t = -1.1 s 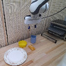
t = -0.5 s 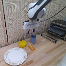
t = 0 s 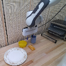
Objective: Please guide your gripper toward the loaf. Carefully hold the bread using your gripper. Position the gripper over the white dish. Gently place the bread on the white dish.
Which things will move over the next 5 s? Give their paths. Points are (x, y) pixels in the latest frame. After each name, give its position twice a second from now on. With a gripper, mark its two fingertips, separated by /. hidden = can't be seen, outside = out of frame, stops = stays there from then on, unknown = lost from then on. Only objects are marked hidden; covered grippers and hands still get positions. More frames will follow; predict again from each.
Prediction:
small golden bread loaf: (32, 48) (32, 48) (32, 48) (32, 48) (33, 47) (32, 44) (30, 38) (24, 38) (18, 46) (16, 52) (16, 55)
robot gripper with blue fingertips: (27, 39)/(33, 37) (28, 44)/(34, 42) (29, 47)/(35, 45) (30, 49)/(35, 47) (31, 48)/(35, 47) (30, 45)/(34, 43) (27, 39)/(32, 38) (21, 39)/(26, 37) (15, 48)/(21, 46) (14, 53)/(19, 51) (14, 56)/(19, 54)

